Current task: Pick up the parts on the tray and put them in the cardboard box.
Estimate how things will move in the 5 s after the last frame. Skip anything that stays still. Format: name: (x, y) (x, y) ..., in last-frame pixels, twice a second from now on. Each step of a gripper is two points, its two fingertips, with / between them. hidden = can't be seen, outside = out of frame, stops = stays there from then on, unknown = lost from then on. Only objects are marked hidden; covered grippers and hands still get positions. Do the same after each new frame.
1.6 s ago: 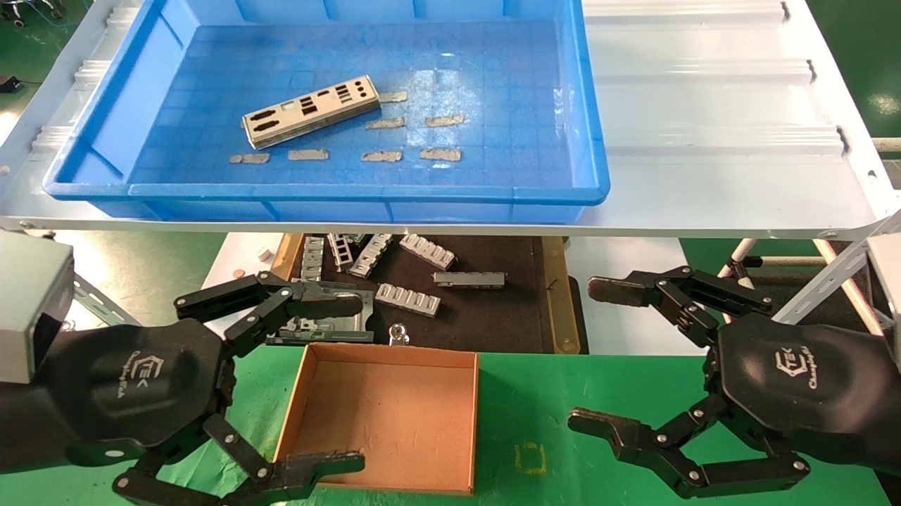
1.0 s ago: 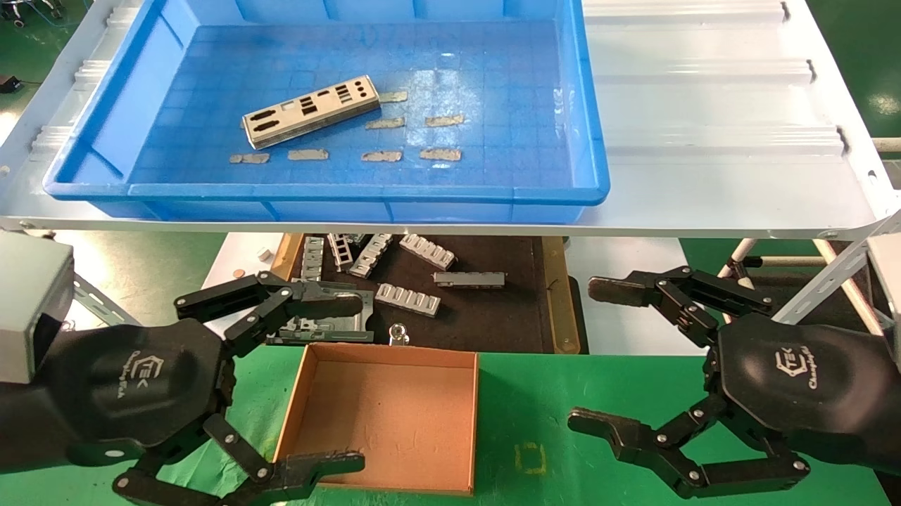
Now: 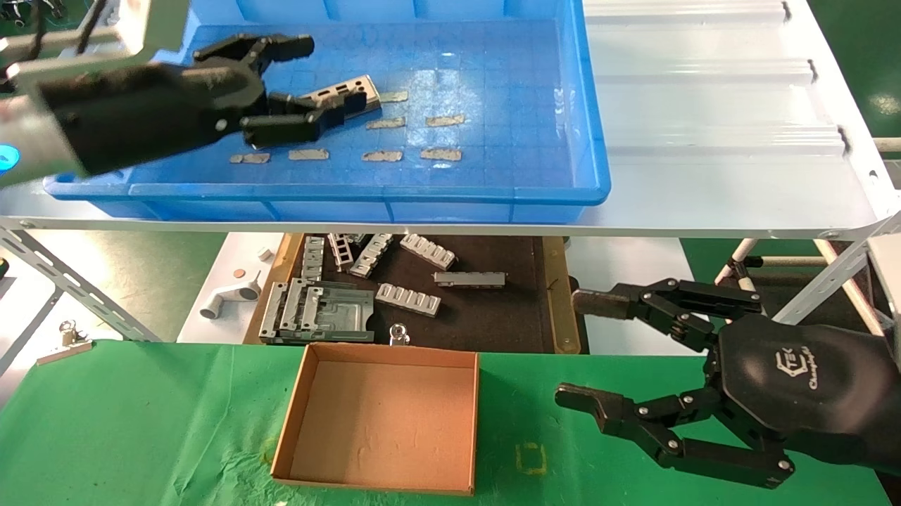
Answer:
metal I/O shield plate: (311, 110) (311, 110) (311, 110) (311, 110) (311, 110) (310, 107) (306, 97) (303, 86) (307, 100) (319, 254) (351, 405)
left gripper: (313, 45)/(365, 100) (308, 53)/(358, 106) (303, 61)/(352, 112) (305, 68)/(349, 113) (311, 74)/(348, 113) (316, 77)/(347, 110) (317, 69)/(345, 97) (318, 60)/(343, 84) (330, 67)/(345, 110) (349, 222)/(347, 292) (377, 383)/(375, 434)
right gripper: (573, 301)/(556, 395) (566, 317)/(555, 375) (559, 332)/(555, 355) (556, 339)/(555, 347) stops

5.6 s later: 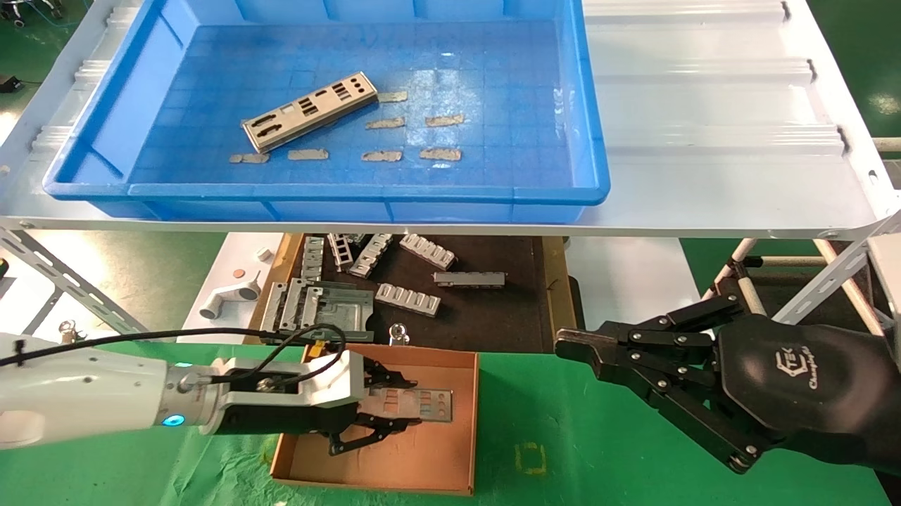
left gripper: (417, 384)/(421, 420) (412, 377)/(418, 430) (407, 370)/(415, 440) (404, 343)/(418, 427) (398, 314)/(416, 411) (389, 305)/(402, 419) (377, 305)/(385, 438) (365, 305)/(369, 458) stops
right gripper: (556, 339)/(555, 347) (556, 337)/(554, 348) (556, 335)/(554, 350) (559, 323)/(552, 363) (571, 303)/(556, 390) (580, 294)/(562, 406) (584, 291)/(565, 412) (588, 289)/(568, 417) stops

